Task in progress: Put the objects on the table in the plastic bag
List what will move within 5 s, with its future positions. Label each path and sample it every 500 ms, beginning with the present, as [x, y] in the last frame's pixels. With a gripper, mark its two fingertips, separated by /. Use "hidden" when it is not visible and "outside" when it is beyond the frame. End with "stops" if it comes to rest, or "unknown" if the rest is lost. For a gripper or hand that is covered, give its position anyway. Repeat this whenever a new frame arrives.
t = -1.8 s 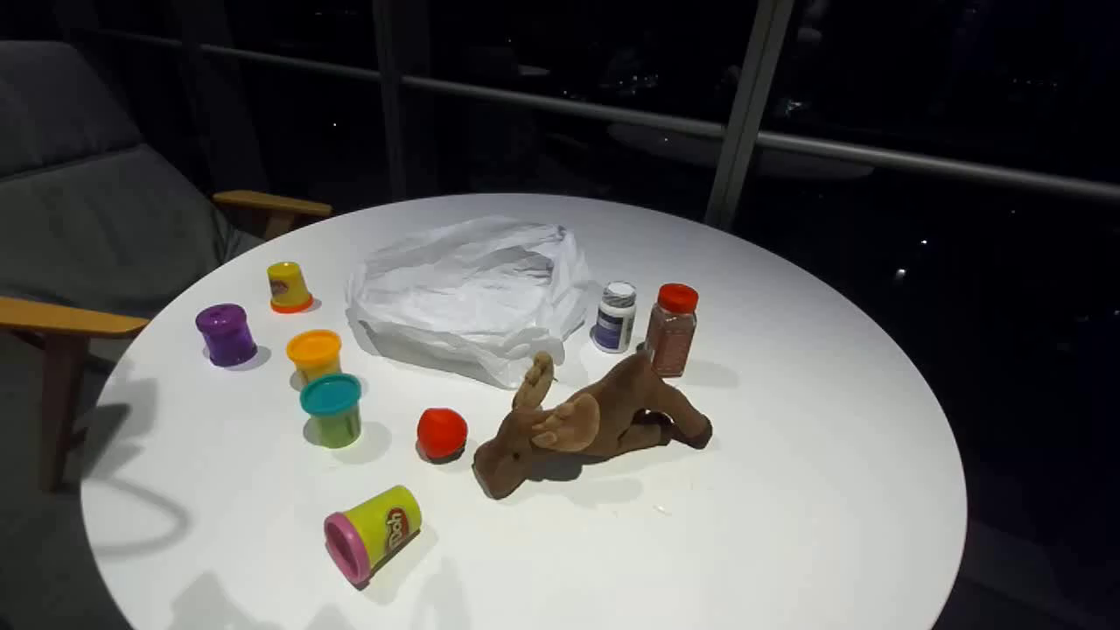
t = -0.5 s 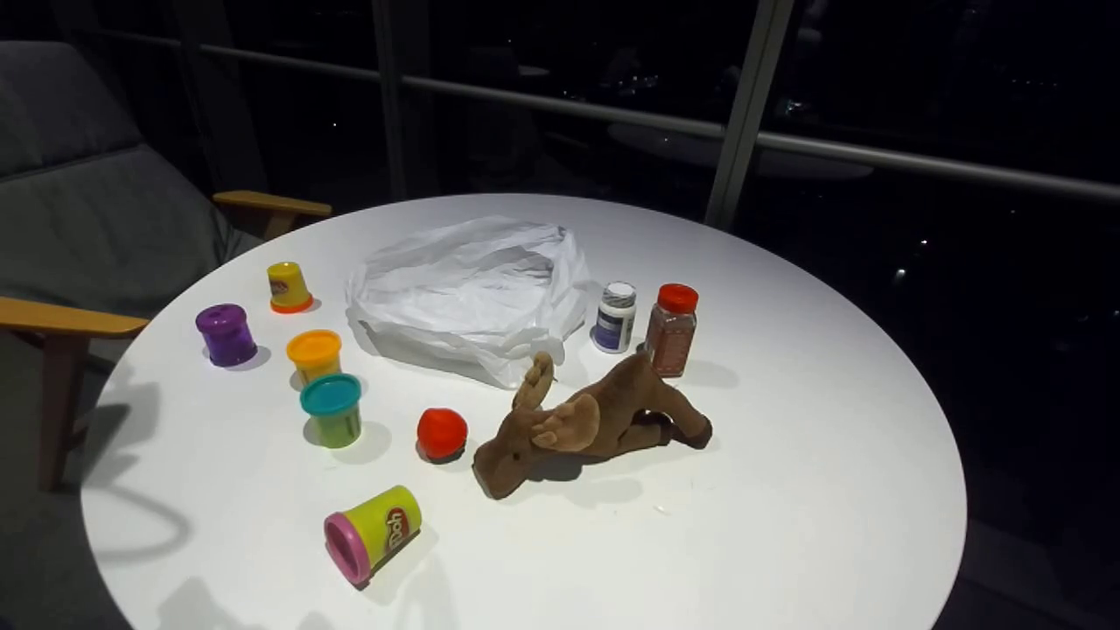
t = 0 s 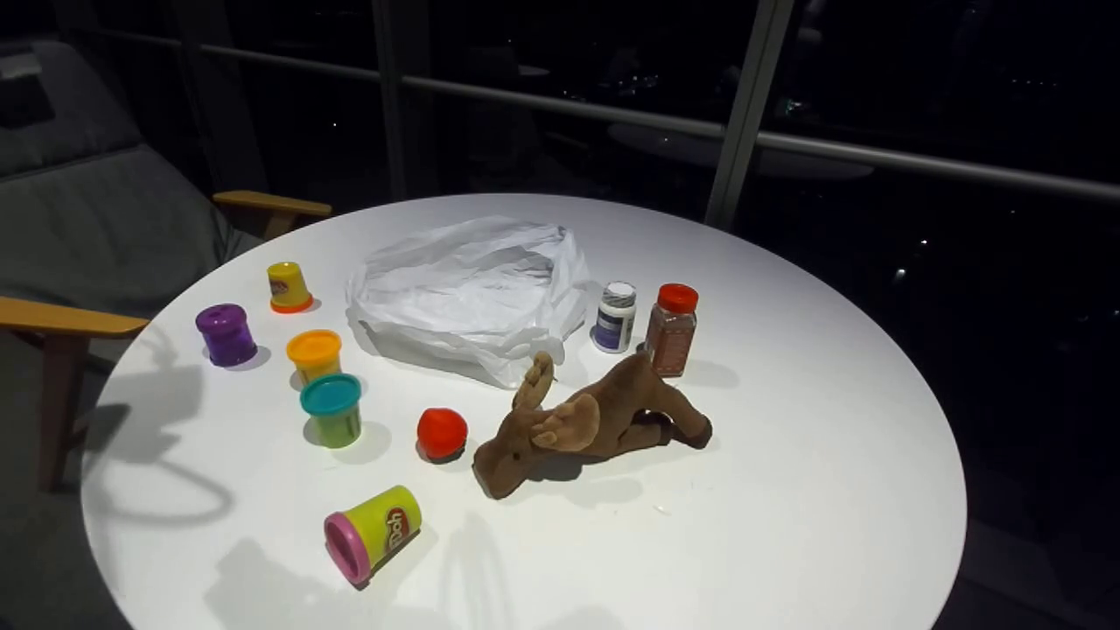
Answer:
yellow tub with red-orange lid: [289, 287] [289, 287] [289, 287] [289, 287] [289, 287] [292, 288] [298, 284] [312, 202] [408, 184] [455, 236] [481, 263]
gripper: [30, 116]/outside [200, 200]/[106, 159] [302, 230]/[231, 211] [311, 245]/[248, 230] [312, 268]/[252, 255] [322, 280]/[278, 271] [315, 278]/[290, 273] [332, 196]/[306, 191] [431, 166]/[407, 164] [476, 235]/[453, 230] [499, 259]/[478, 252]

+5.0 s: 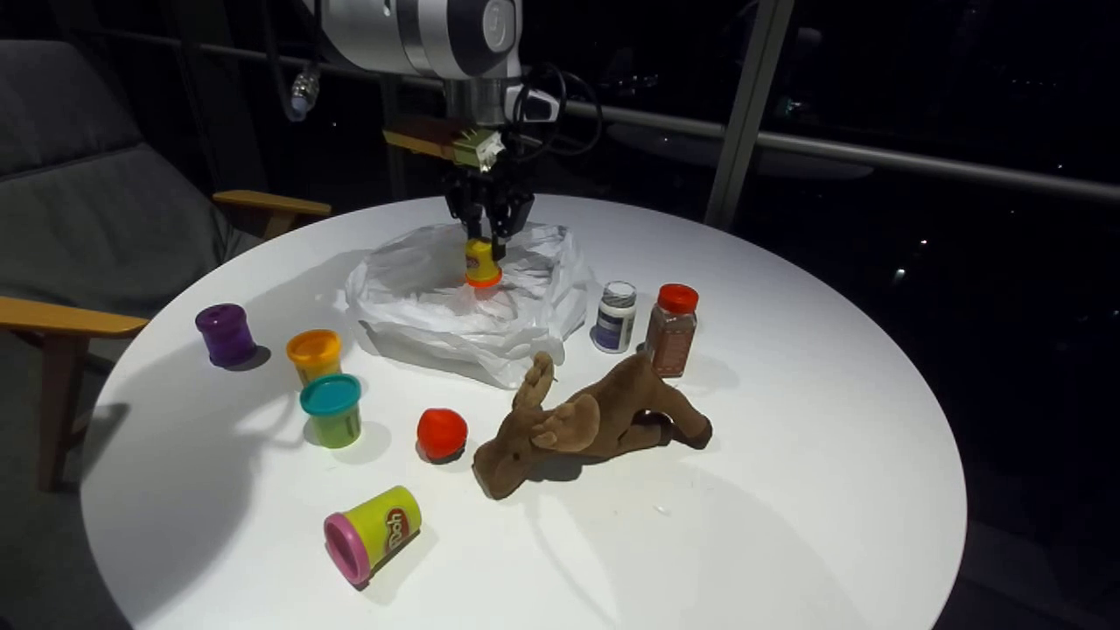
yellow tub with red-orange lid: [481, 263] [518, 273] stops
purple tub: [226, 334] [226, 334] [226, 334] [226, 334] [226, 334] [228, 335] [236, 331] [275, 257] [354, 217] [442, 245] [497, 274]
gripper: [499, 259]/[478, 252] [514, 234]/[467, 219] [405, 192]/[351, 175] [290, 276]/[234, 255] [261, 325]/[202, 302] [241, 336]/[185, 316] [258, 333]/[223, 326] [271, 258]/[237, 252] [376, 192]/[343, 185] [459, 252]/[430, 244] [512, 276]/[484, 268]

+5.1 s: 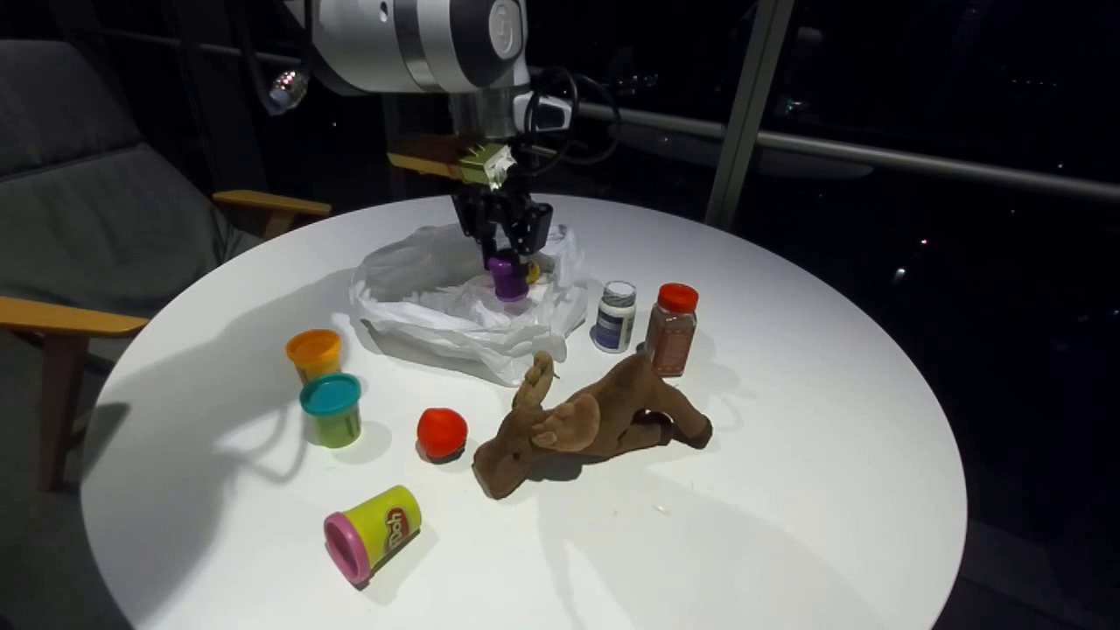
purple tub: [507, 275] [519, 293] stops
orange tub: [317, 359] [317, 359] [317, 359] [317, 359] [317, 359] [317, 359] [317, 359] [304, 327] [328, 214] [399, 236] [462, 278]
gripper: [522, 279]/[495, 270] [535, 291]/[504, 281] [507, 233]/[457, 220] [388, 257]/[330, 241] [342, 325]/[273, 311] [348, 344]/[274, 335] [348, 362]/[288, 356] [331, 342]/[287, 338] [344, 206]/[301, 205] [423, 232]/[384, 229] [481, 281]/[446, 278]

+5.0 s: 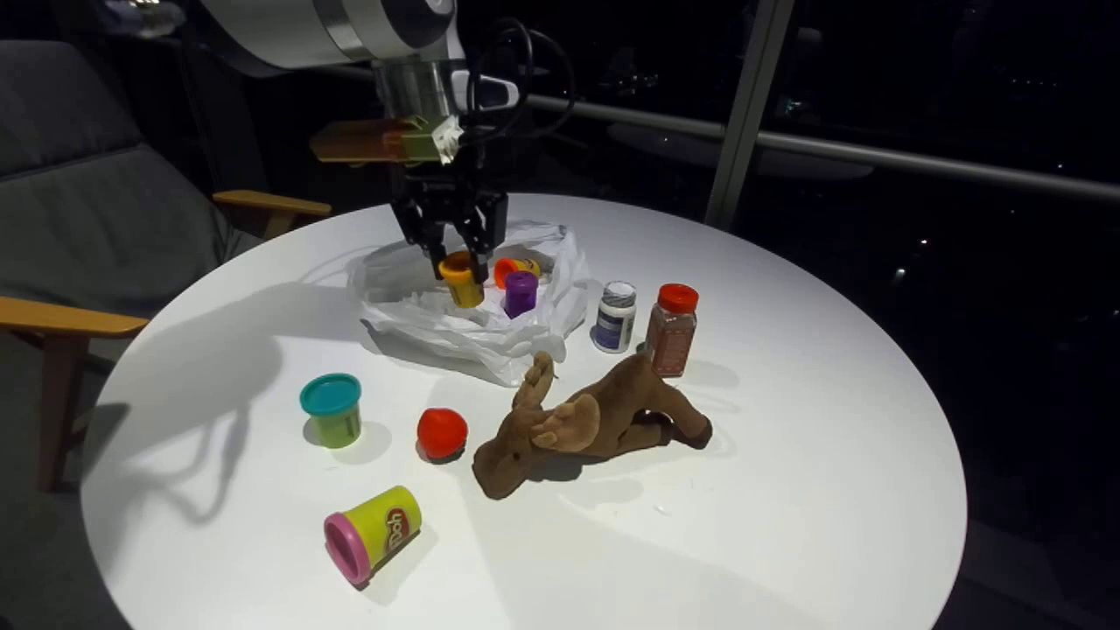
orange tub: [462, 278] [496, 303] [506, 311] stops
green tub with teal lid: [333, 409] [333, 409] [333, 409] [333, 409] [333, 409] [333, 409] [333, 409] [333, 409] [334, 392] [357, 240] [401, 232]
gripper: [481, 281]/[446, 278] [515, 310]/[483, 306] [526, 293]/[476, 284] [450, 253]/[398, 235] [387, 346]/[345, 310] [359, 383]/[317, 343] [356, 408]/[315, 367] [358, 431]/[325, 394] [356, 407]/[334, 385] [379, 251]/[352, 239] [427, 242]/[399, 233]

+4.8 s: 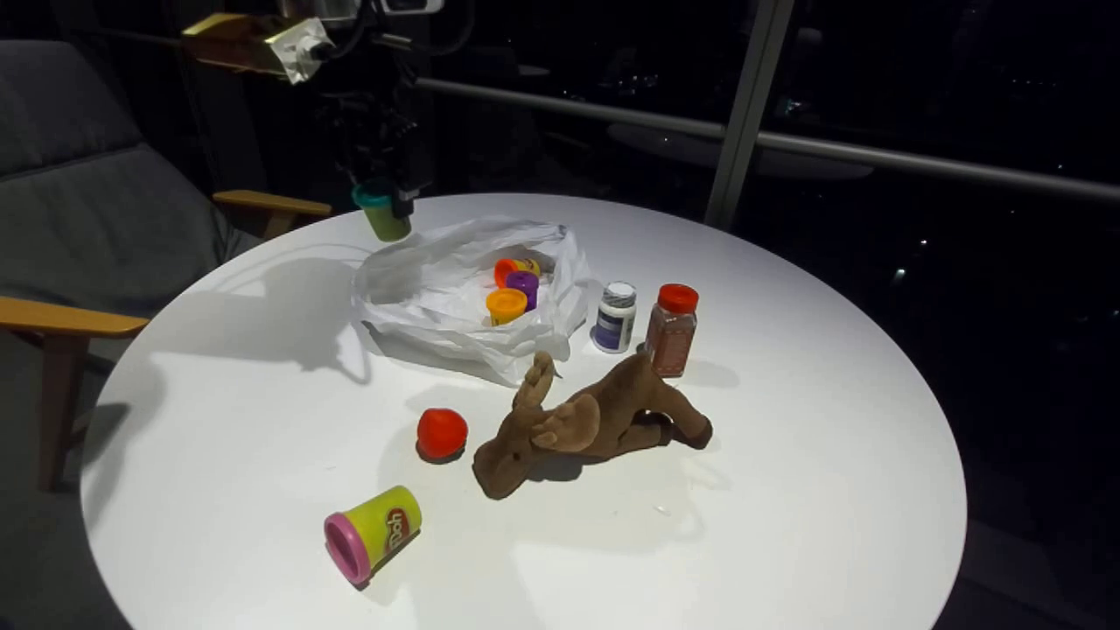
green tub with teal lid: [383, 210] [428, 264] [450, 271] stops
gripper: [407, 219]/[379, 210] [449, 276]/[422, 267] [472, 276]/[447, 268] [473, 276]/[449, 268] [475, 271]/[438, 258] [471, 233]/[423, 219] [453, 270]/[401, 252] [433, 339]/[377, 308] [398, 424]/[328, 382] [414, 457]/[331, 418] [404, 514]/[318, 473]

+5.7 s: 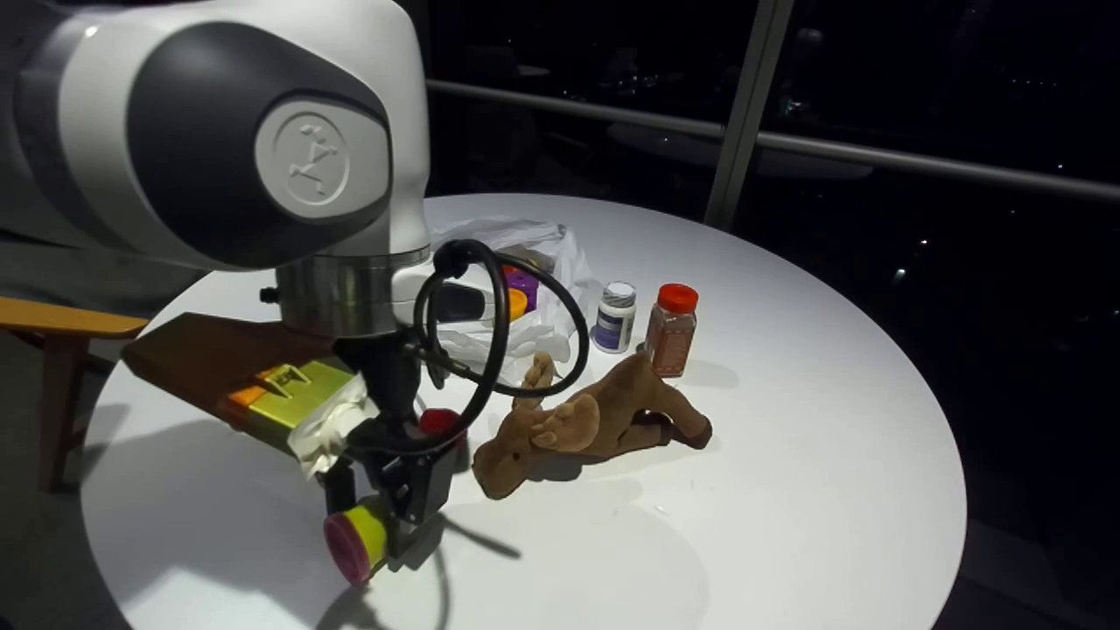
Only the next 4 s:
yellow Play-Doh tub with pink lid: [373, 534] [369, 501] [380, 424] [392, 344] [404, 264] [423, 276] [441, 289] [471, 294] [483, 299]
gripper: [403, 546]/[343, 514] [396, 526]/[360, 503] [386, 275]/[350, 271] [424, 233]/[394, 230] [423, 270]/[398, 265] [434, 283]/[409, 279] [459, 290]/[434, 291] [489, 280]/[460, 284] [483, 242]/[431, 249]

